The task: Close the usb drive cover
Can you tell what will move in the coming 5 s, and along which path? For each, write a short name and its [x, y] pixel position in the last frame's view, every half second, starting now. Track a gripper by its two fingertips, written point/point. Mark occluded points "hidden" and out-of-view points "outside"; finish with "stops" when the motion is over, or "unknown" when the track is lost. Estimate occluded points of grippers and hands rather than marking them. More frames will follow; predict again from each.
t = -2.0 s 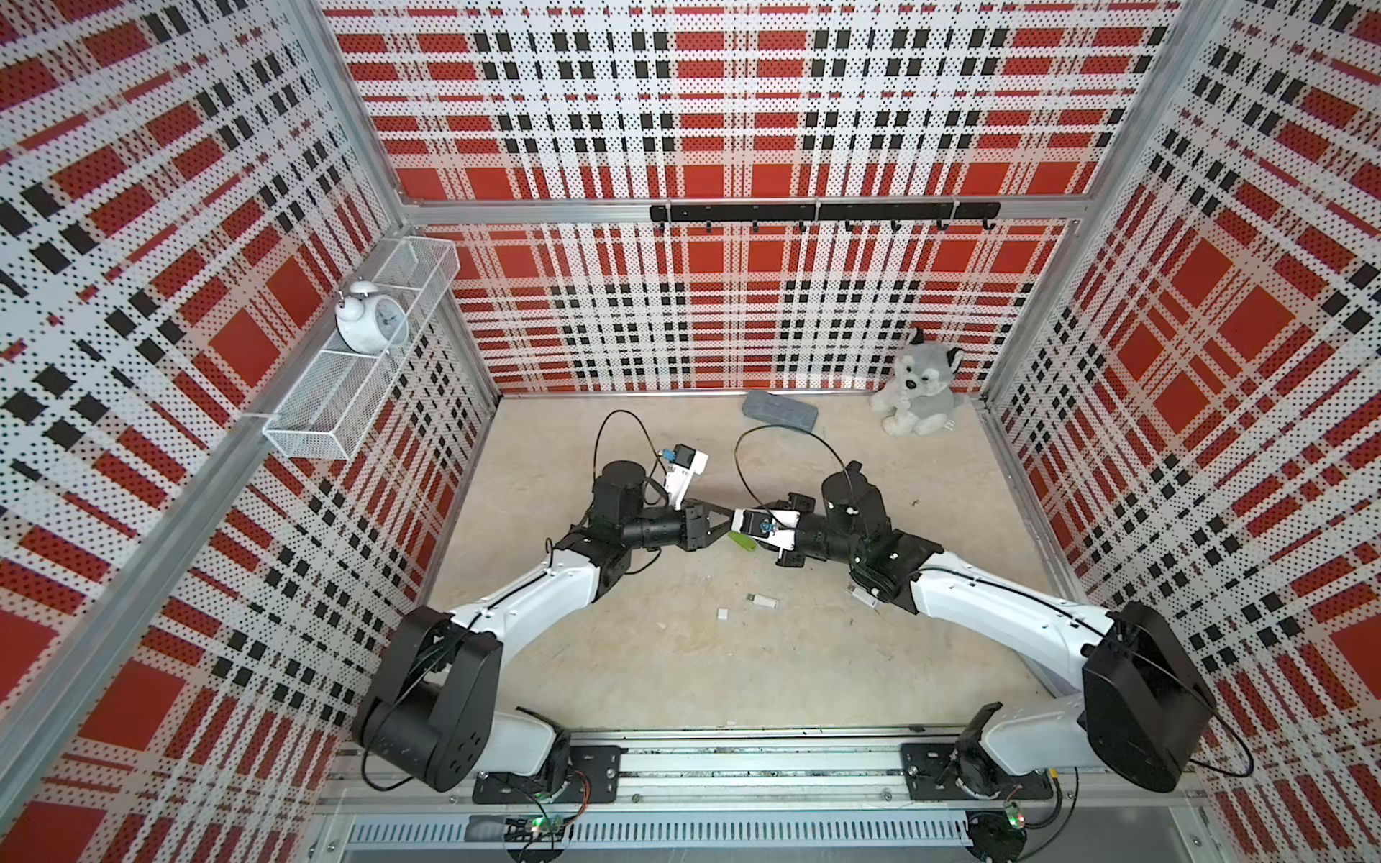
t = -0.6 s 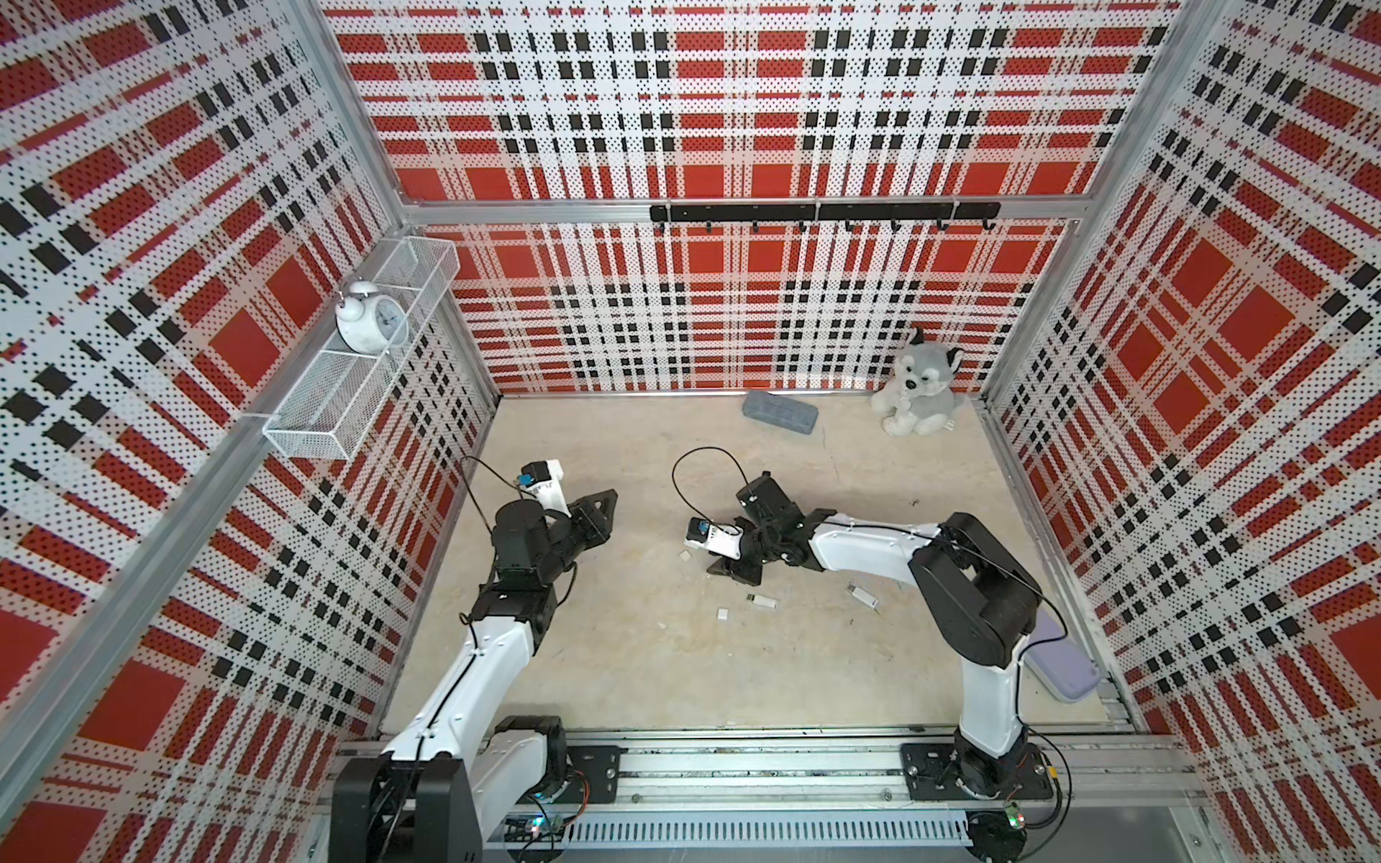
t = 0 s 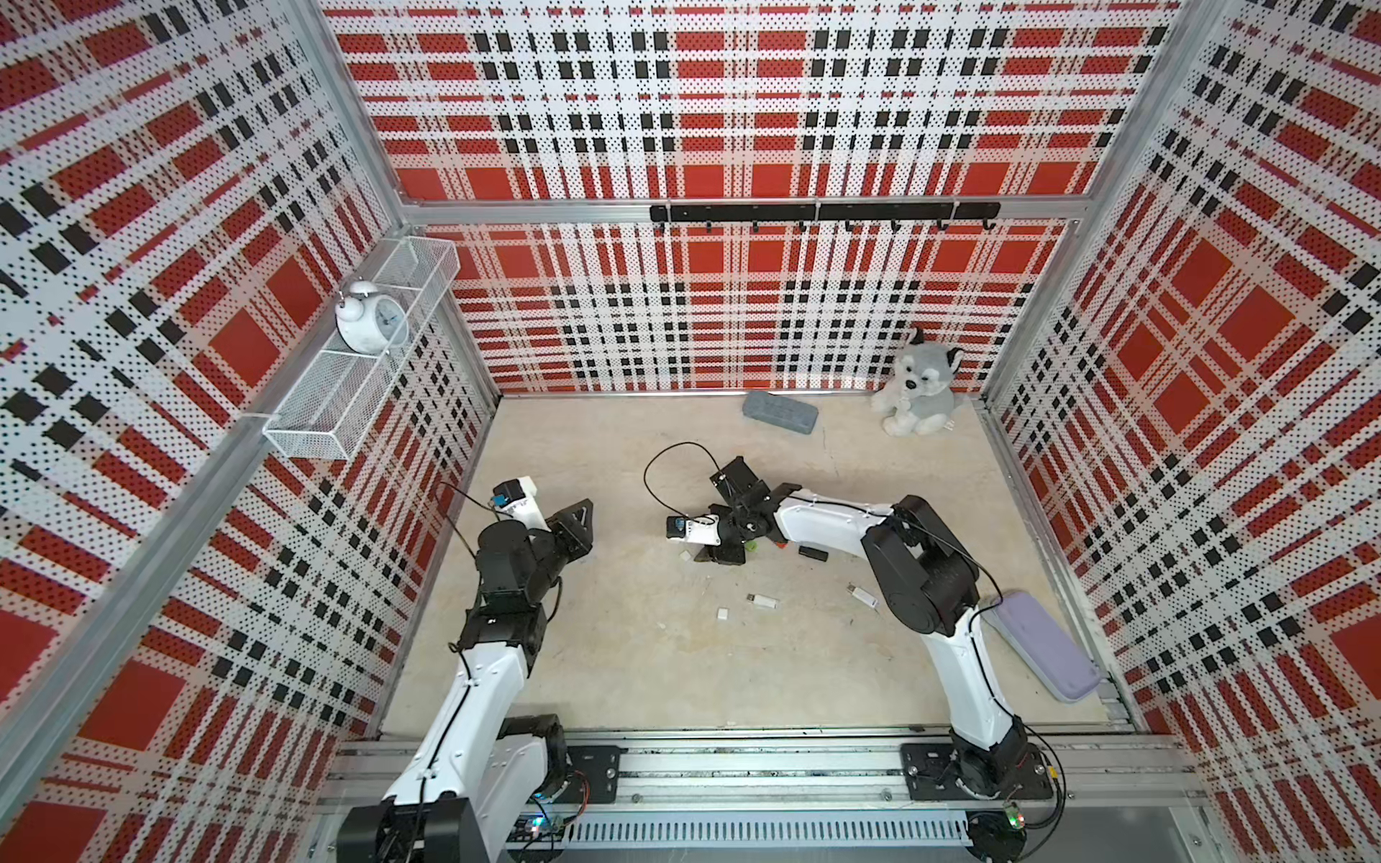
robot's right gripper: [699, 557]/[698, 539] [699, 568]/[702, 548] [699, 578]/[702, 559] [688, 575]/[689, 557] [681, 582]/[682, 563] [659, 583]/[659, 564] [681, 559]/[682, 539] [667, 548]/[673, 527] [664, 564]/[674, 545] stops

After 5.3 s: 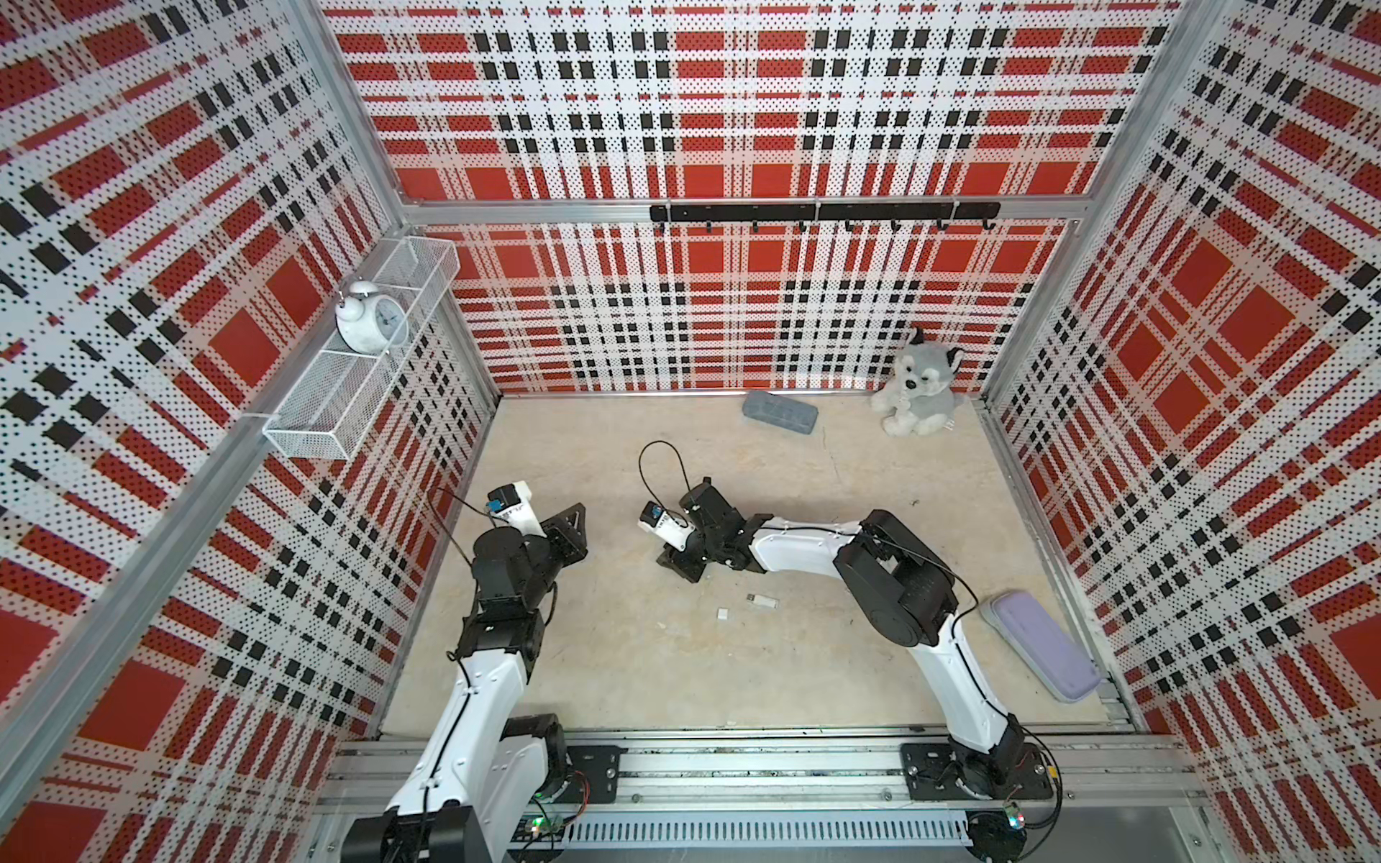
small white USB cap: hidden hidden hidden [703, 545] [699, 567] [686, 580] [685, 580] [680, 580] stops
robot's left gripper: [572, 511]/[581, 507] [573, 512]/[582, 507] [588, 517]/[598, 512] [672, 507]/[684, 505] [698, 518]/[709, 518] [623, 509]/[636, 503] [618, 513]/[631, 507] stops
robot's right gripper: [660, 561]/[667, 549] [661, 559]/[665, 551] [678, 566]/[681, 557] [712, 537]/[714, 524] [716, 530]/[719, 516] [706, 580]/[711, 563] [697, 589]/[701, 573] [688, 581]/[692, 566] [672, 584]/[677, 565] [694, 583]/[697, 561] [685, 576]/[688, 556]

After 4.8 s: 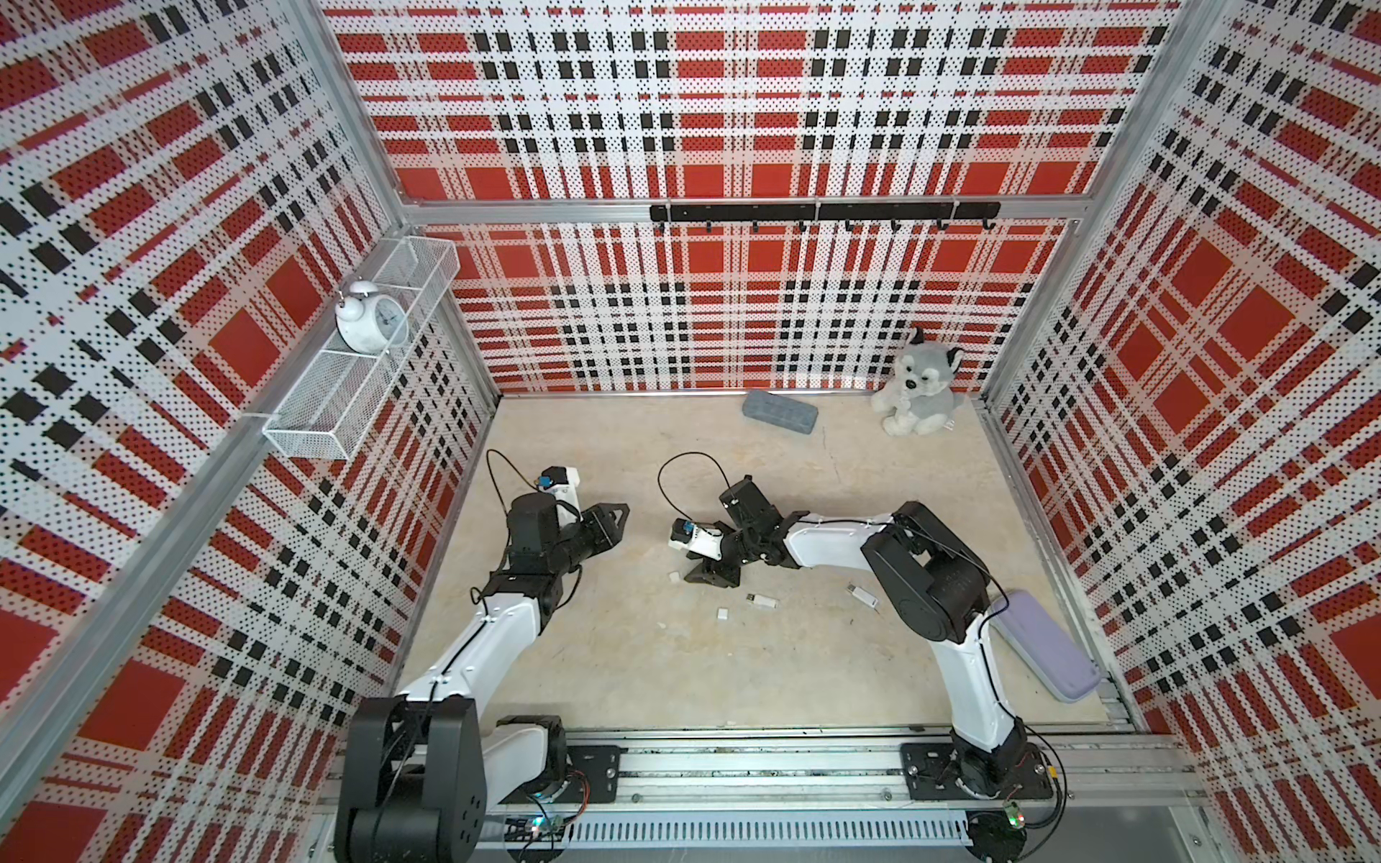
robot's left gripper: [613, 515]/[627, 508] [612, 514]/[626, 508] [612, 515]/[626, 508] [610, 518]/[624, 512] [607, 516]/[621, 510] [606, 515]/[620, 509] [598, 515]/[612, 508] [588, 529]/[602, 520] stops
robot's right gripper: [688, 578]/[690, 557] [677, 578]/[680, 558] [669, 586]/[672, 565] [683, 594]/[686, 572] [678, 582]/[684, 561] [672, 580]/[677, 559] [652, 584]/[656, 563] [648, 598]/[651, 578] [654, 611]/[656, 591] [656, 606]/[660, 584] [650, 599]/[655, 578]

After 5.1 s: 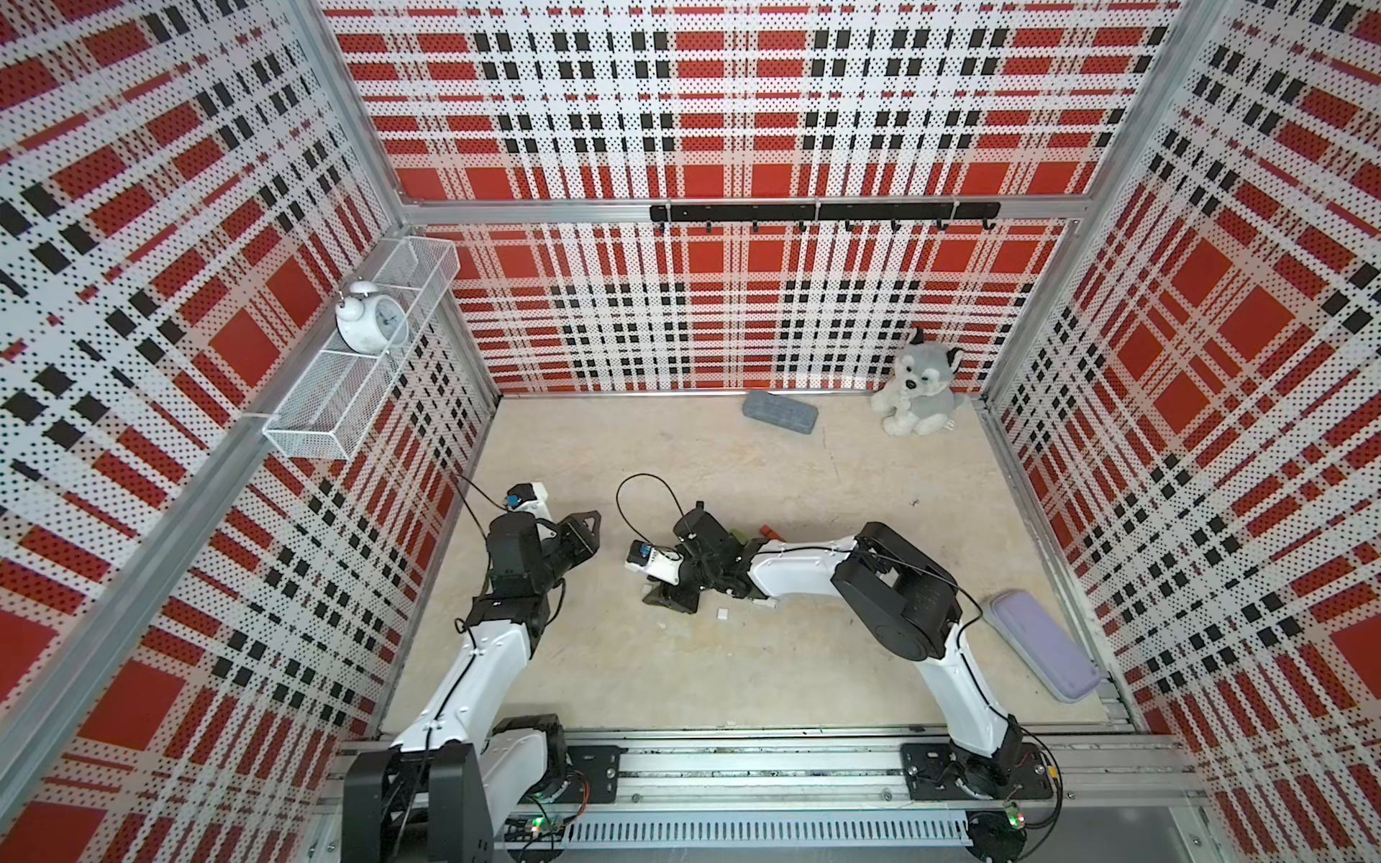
small white USB cap: [652, 591] [652, 591] [656, 591] [684, 566] [710, 537] hidden hidden hidden [723, 516] hidden hidden
robot's left gripper: [584, 523]/[598, 515] [584, 524]/[597, 515] [585, 525]/[598, 517] [616, 523]/[630, 517] [688, 505]/[699, 504] [714, 518]/[721, 519] [718, 520]/[722, 520] [719, 521]/[721, 520] [712, 511]/[714, 511] stops
robot's right gripper: [648, 598]/[653, 578] [647, 595]/[651, 580] [648, 592]/[650, 583] [691, 569]/[693, 561] [718, 530]/[721, 519] [717, 524]/[721, 513] [717, 526]/[720, 514] [717, 529]/[722, 512] [725, 532]/[732, 509] [717, 525]/[723, 506] [715, 518]/[719, 506]

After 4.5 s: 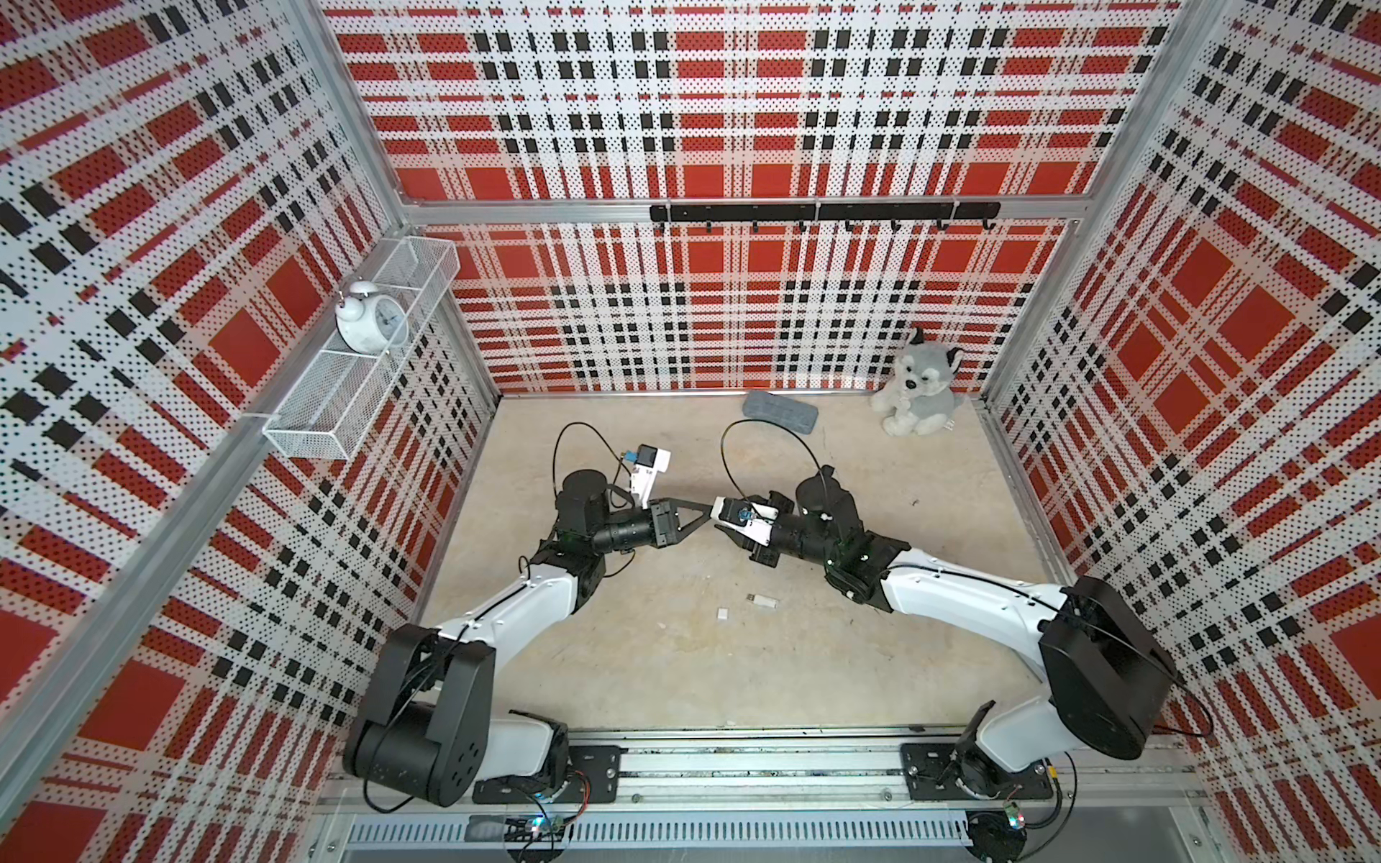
small white USB cap: hidden hidden hidden hidden [679, 490] [676, 489] [672, 488] [692, 497] [716, 504] stops
white USB drive: [762, 600] [762, 600] [762, 600] [762, 600] [762, 600] [762, 599] [762, 598] [754, 563] [744, 518] stops
robot's left gripper: [712, 512]/[714, 512] [712, 512]/[714, 512] [714, 515]/[716, 515] [698, 502]/[699, 502] [670, 493]/[673, 493] [667, 492]/[669, 492] [665, 492]/[667, 491] [697, 492]/[699, 493] [713, 502]/[715, 507] stops
robot's right gripper: [717, 525]/[723, 506] [715, 518]/[719, 506] [716, 520]/[718, 510] [730, 528]/[737, 509] [760, 604]/[769, 587] [763, 610]/[774, 593] [766, 598]/[769, 594] [759, 540]/[761, 537] [754, 514]/[754, 510] [748, 516]/[748, 511] [743, 519]/[743, 514]

